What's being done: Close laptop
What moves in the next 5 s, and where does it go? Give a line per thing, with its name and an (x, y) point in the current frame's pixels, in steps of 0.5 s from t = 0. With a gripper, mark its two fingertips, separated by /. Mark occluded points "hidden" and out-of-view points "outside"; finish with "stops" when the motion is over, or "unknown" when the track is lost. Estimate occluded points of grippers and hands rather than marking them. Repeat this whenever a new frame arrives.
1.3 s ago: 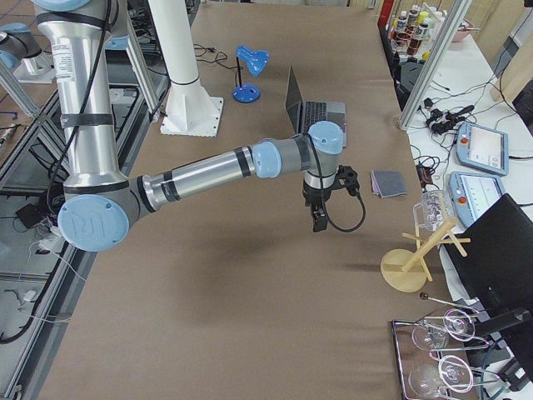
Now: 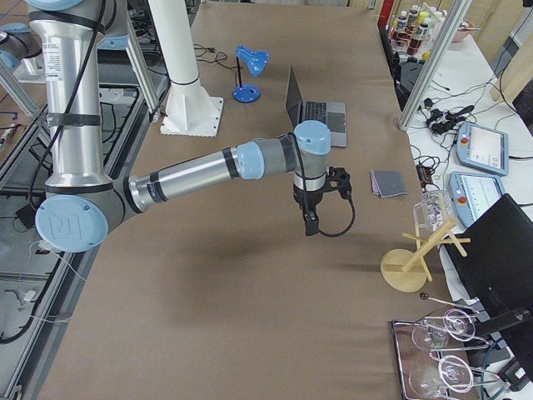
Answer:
left gripper: (311, 235)/(311, 233) (312, 229)/(312, 228) (301, 193)/(301, 191) (287, 151)/(287, 149) (279, 127)/(279, 126) (275, 117)/(275, 116) (270, 107)/(270, 105) (272, 104)/(272, 102) (278, 104)/(278, 102) (285, 102)/(285, 100) (295, 103)/(295, 101)
right gripper: outside outside outside (296, 18)/(296, 17) (293, 27)/(293, 26) (288, 43)/(288, 41) (283, 58)/(283, 56) (285, 65)/(285, 63) (290, 67)/(290, 65) (296, 67)/(296, 65) (303, 69)/(303, 67)

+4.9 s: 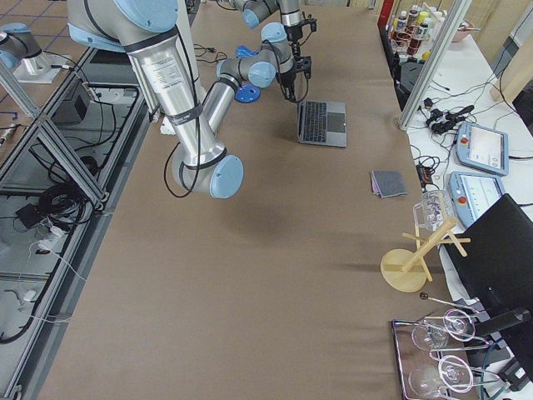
grey laptop: (318, 113) (319, 115) (320, 117) (322, 119) stops
left gripper: (291, 101)/(291, 99) (305, 108)/(305, 107) (320, 116)/(320, 114) (332, 123)/(332, 121) (334, 127)/(334, 125) (334, 136)/(334, 134) (330, 177)/(330, 175) (327, 218)/(327, 216) (323, 250)/(323, 248) (320, 261)/(320, 259) (316, 266)/(316, 264)
right gripper: (300, 67)/(300, 65) (311, 75)/(311, 73) (321, 82)/(321, 81) (331, 90)/(331, 88) (333, 94)/(333, 92) (334, 97)/(334, 96) outside outside outside outside outside

